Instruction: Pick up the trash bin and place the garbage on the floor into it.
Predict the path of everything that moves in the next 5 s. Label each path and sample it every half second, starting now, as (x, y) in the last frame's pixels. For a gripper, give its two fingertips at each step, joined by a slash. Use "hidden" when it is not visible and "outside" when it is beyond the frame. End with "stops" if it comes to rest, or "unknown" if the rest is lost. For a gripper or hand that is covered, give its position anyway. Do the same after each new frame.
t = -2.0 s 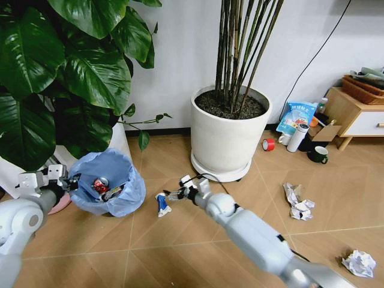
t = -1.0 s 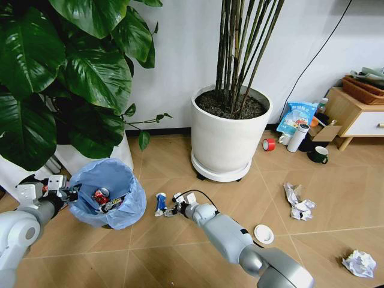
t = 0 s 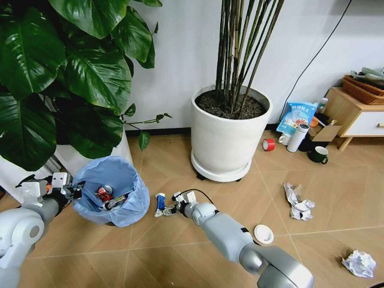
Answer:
trash bin with blue liner: (111, 191) (113, 188) (113, 187) (114, 185) (114, 184) stops
blue and white milk carton: (161, 205) (161, 205) (160, 205) (160, 205) (160, 205) (160, 205) (160, 205) (160, 205) (159, 206) (158, 206) (154, 201)
robot's left gripper: (84, 183)/(84, 183) (85, 180)/(85, 180) (86, 177)/(86, 177) (87, 175)/(87, 175) (87, 175)/(87, 175) (86, 176)/(86, 176) (87, 175)/(87, 175) (88, 174)/(88, 174) stops
robot's right gripper: (175, 201)/(161, 208) (175, 203)/(164, 209) (173, 204)/(166, 208) (170, 207)/(169, 207) (169, 206)/(169, 206) (167, 203)/(163, 205) (171, 204)/(159, 210) (172, 205)/(161, 211) (168, 208)/(164, 210) (166, 209)/(166, 209) (159, 202)/(159, 202)

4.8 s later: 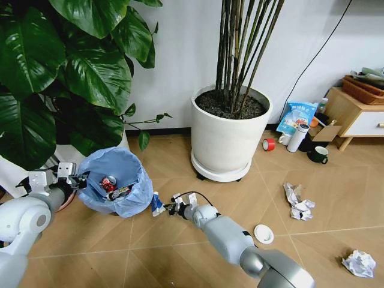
trash bin with blue liner: (115, 182) (118, 182) (123, 186) (134, 191) (143, 191) (151, 191) (160, 190) (160, 191) stops
blue and white milk carton: (157, 204) (150, 197) (166, 181) (187, 152) (176, 166) (165, 180) (154, 193) (153, 195) stops
robot's left gripper: (88, 173)/(88, 173) (91, 173)/(91, 173) (98, 176)/(98, 176) (111, 180)/(111, 180) (138, 177)/(138, 177) (140, 176)/(140, 176) (138, 176)/(138, 176) (138, 177)/(138, 177) stops
robot's right gripper: (164, 205)/(164, 205) (158, 198)/(158, 198) (175, 183)/(175, 183) (198, 157)/(198, 157) (178, 159)/(178, 159) (176, 165)/(171, 169) (208, 147)/(192, 156) (261, 169)/(242, 175) (278, 208)/(259, 211) (278, 226)/(261, 225) (280, 231)/(263, 230)

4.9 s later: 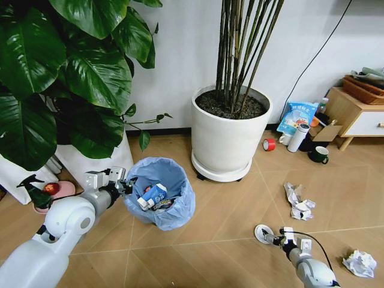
white plastic cup lid: (264, 234) (264, 234) (262, 233) (260, 230) (257, 217) (239, 179) (198, 156) (168, 170) (168, 184) (164, 186) (160, 186)
robot's left gripper: (136, 179)/(136, 179) (136, 179)/(136, 179) (136, 179)/(136, 179) (136, 178)/(136, 178) (136, 178)/(136, 178) (138, 178)/(138, 178) (144, 181)/(144, 181) (144, 180)/(144, 180) (144, 180)/(144, 181) (137, 180)/(137, 180) (133, 181)/(133, 181)
robot's right gripper: (280, 231)/(263, 230) (278, 232)/(264, 231) (272, 231)/(261, 230) (265, 230)/(264, 230) (264, 219)/(263, 219) (249, 171)/(249, 171) (211, 143)/(211, 143) (170, 164)/(168, 166) (176, 160)/(165, 169) (226, 150)/(206, 160) (265, 169)/(242, 174)

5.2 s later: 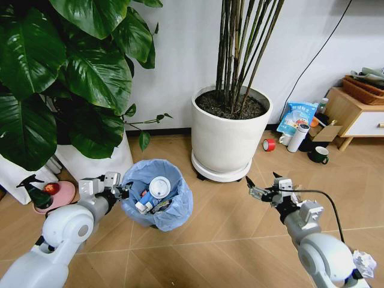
trash bin with blue liner: (157, 195) (155, 198) (157, 201) (160, 202) (163, 203) (166, 205) (172, 207) stops
blue and white milk carton: (149, 201) (147, 204) (149, 207) (152, 208) (155, 208) (159, 209) (164, 211) stops
white plastic cup lid: (160, 187) (158, 190) (160, 193) (163, 194) (165, 194) (169, 196) (175, 198) stops
crumpled white paper ball: (359, 264) (351, 265) hidden hidden hidden (293, 268) (293, 268) (292, 268) (290, 266) (290, 244) (289, 217)
long crumpled paper: (298, 202) (292, 203) (274, 204) (263, 204) (253, 204) (247, 205) stops
robot's left gripper: (131, 184)/(131, 184) (129, 186)/(129, 186) (132, 188)/(132, 188) (133, 188)/(133, 188) (135, 189)/(135, 189) (143, 192)/(143, 192) (150, 191)/(150, 191) stops
robot's right gripper: (272, 175)/(249, 178) (274, 178)/(250, 180) (277, 181)/(253, 183) (279, 182)/(255, 184) (295, 189)/(272, 193) (313, 234)/(293, 245) (302, 253)/(285, 263) (296, 256)/(280, 265) (286, 261)/(277, 265) (280, 262)/(280, 262) (278, 209)/(278, 209)

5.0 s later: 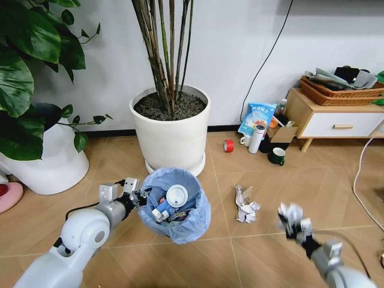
trash bin with blue liner: (174, 205) (182, 208) (196, 202) (199, 197) (197, 196) (194, 194) (184, 193) (180, 194) (178, 195) stops
blue and white milk carton: (166, 209) (173, 211) (188, 204) (191, 199) hidden hidden hidden hidden hidden hidden hidden
white plastic cup lid: (177, 196) (184, 199) (198, 193) (201, 188) (199, 187) (195, 185) (185, 184) (181, 185) (180, 187) stops
crumpled white paper ball: (289, 217) (249, 155) (219, 161) (197, 181) (190, 199) (187, 198) (178, 199) (174, 201) (172, 202) stops
long crumpled paper: (247, 205) (247, 205) (247, 205) (247, 205) (247, 205) (247, 205) (247, 205) (246, 205) (245, 205) (244, 205) (249, 196)
robot's left gripper: (151, 190)/(151, 190) (158, 192)/(158, 192) (175, 184)/(176, 184) (176, 179)/(176, 179) (174, 179)/(174, 179) (171, 178)/(171, 178) (160, 178)/(160, 178) (156, 181)/(156, 181) stops
robot's right gripper: (278, 209)/(278, 209) (240, 155)/(240, 155) (207, 156)/(207, 157) (189, 171)/(186, 174) (197, 166)/(184, 176) (250, 150)/(232, 155) (269, 182)/(252, 184) (252, 203)/(237, 207) (242, 201)/(228, 204) (240, 202)/(234, 203) (241, 198)/(241, 198)

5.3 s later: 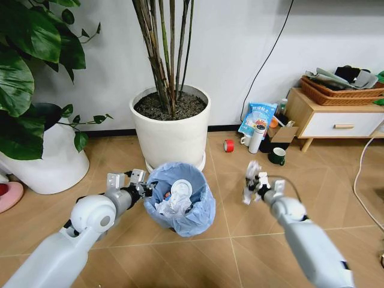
trash bin with blue liner: (179, 199) (189, 197) (194, 195) (197, 193) (197, 191) (197, 189) stops
white plastic cup lid: (181, 190) (190, 188) hidden hidden hidden hidden hidden hidden hidden hidden hidden
crumpled white paper ball: (173, 205) (182, 203) (187, 200) (191, 197) (191, 195) (190, 193) stops
long crumpled paper: (252, 182) (233, 142) (210, 157) (193, 169) (197, 170) (201, 170) (208, 164) (206, 158) (200, 160) (203, 164) (200, 167)
robot's left gripper: (157, 183)/(157, 183) (166, 181)/(166, 181) (177, 175)/(177, 175) (175, 176)/(175, 176) (174, 174)/(175, 174) stops
robot's right gripper: (247, 177)/(246, 177) (228, 138)/(228, 138) (194, 151)/(194, 151) (194, 160)/(187, 166) (200, 160)/(184, 175) (203, 166)/(189, 183) (212, 160)/(197, 178) (207, 154)/(193, 169) (201, 158)/(195, 165) (199, 163)/(199, 163) (198, 164)/(196, 167)

